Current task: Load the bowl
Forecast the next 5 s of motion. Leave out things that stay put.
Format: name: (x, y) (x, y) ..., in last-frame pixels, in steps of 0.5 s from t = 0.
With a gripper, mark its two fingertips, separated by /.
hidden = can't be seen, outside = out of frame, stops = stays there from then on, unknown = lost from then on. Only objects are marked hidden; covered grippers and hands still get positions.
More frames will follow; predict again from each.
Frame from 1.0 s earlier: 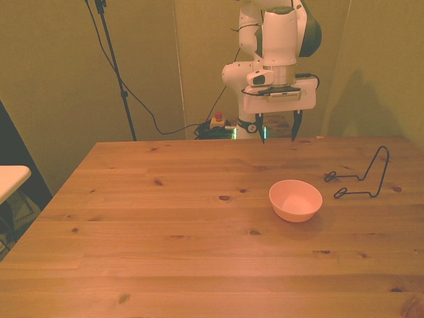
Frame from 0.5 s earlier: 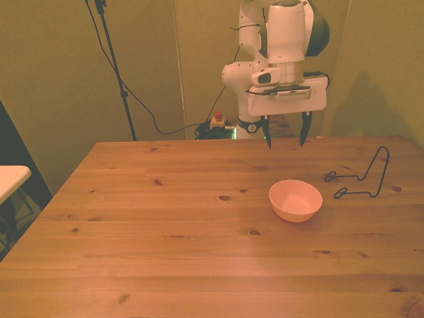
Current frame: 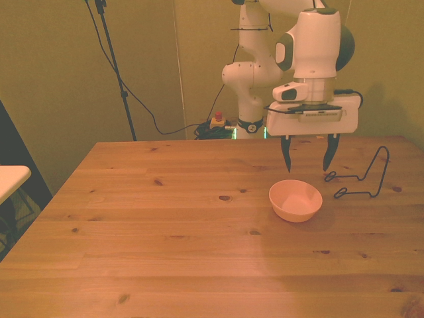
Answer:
pink plastic bowl: (295, 201) (295, 201) (295, 201) (295, 201) (290, 201) (309, 163) (331, 162) (356, 152) (358, 154) (360, 157) (360, 161)
robot gripper: (290, 173)/(325, 172) (297, 200)/(332, 201) (299, 207)/(330, 208) (306, 207)/(323, 208) (311, 207)/(316, 207) (329, 154)/(333, 154) (349, 152)/(354, 152) (373, 138)/(378, 137) (373, 140)/(378, 138) (373, 141)/(378, 139) (372, 145)/(377, 143)

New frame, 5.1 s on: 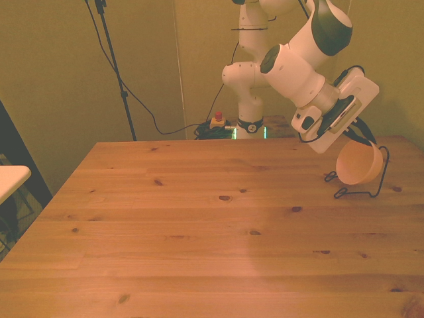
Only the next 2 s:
robot gripper: (372, 146)/(377, 144) (371, 150)/(376, 148) (373, 153)/(377, 150) (351, 150)/(366, 137) (329, 146)/(354, 125)

